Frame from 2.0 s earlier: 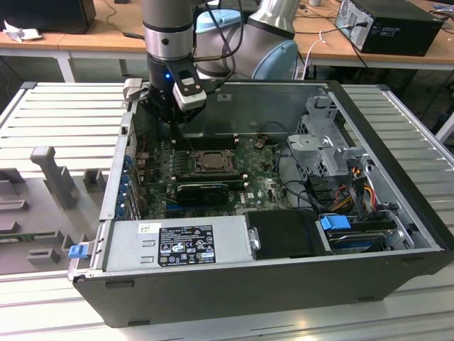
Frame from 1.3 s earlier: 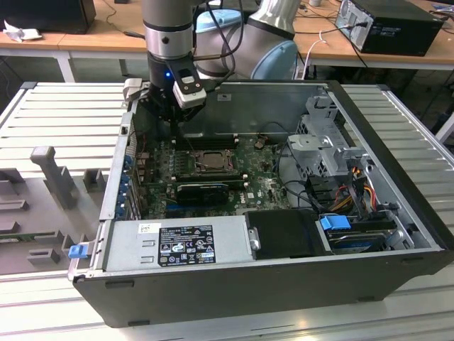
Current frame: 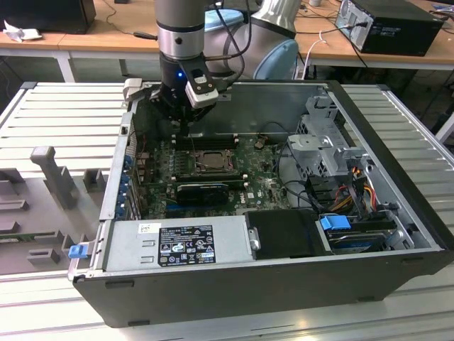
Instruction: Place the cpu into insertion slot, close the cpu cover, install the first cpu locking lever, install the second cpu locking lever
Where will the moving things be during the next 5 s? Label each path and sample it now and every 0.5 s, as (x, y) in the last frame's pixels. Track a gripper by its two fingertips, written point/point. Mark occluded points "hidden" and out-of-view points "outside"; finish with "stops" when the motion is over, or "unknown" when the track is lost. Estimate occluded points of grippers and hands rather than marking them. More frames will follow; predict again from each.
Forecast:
first metal CPU locking lever: (192, 141) (195, 140) (201, 142) (209, 144) stops
gripper: (185, 135)/(185, 135) (190, 135)/(189, 135) (195, 135)/(195, 135) (199, 135)/(199, 135) (204, 135)/(204, 135) (207, 134)/(206, 134) (207, 134)/(206, 134) (208, 137)/(208, 137) (210, 138)/(210, 138) stops

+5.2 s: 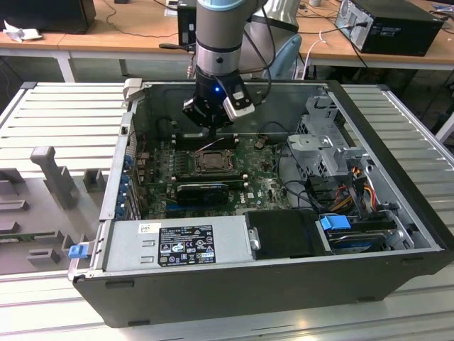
gripper: (212, 140)/(212, 140) (213, 141)/(212, 141) (214, 141)/(214, 141) (216, 142)/(215, 142) (216, 143)/(216, 143) (217, 143)/(217, 143) (218, 145)/(218, 145) stops

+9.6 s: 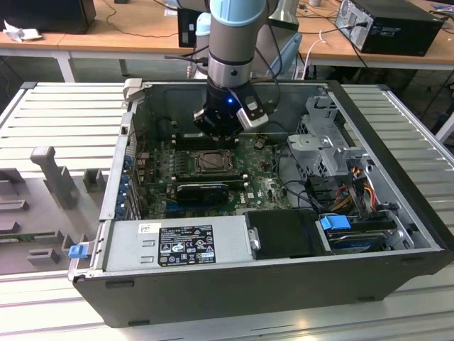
gripper: (221, 148)/(220, 148) (221, 149)/(220, 149) (221, 151)/(221, 151) (221, 148)/(221, 148) (222, 141)/(222, 141) (222, 143)/(222, 143) (223, 147)/(223, 147) (223, 150)/(223, 150) (224, 155)/(224, 155) stops

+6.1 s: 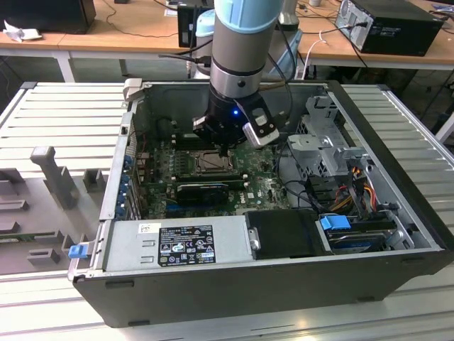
gripper: (223, 155)/(223, 155) (222, 158)/(222, 158) (219, 160)/(218, 160) (217, 163)/(216, 163) (208, 166)/(208, 166) (207, 169)/(206, 169) (203, 169)/(203, 169) (199, 170)/(199, 170) (198, 171)/(197, 171) stops

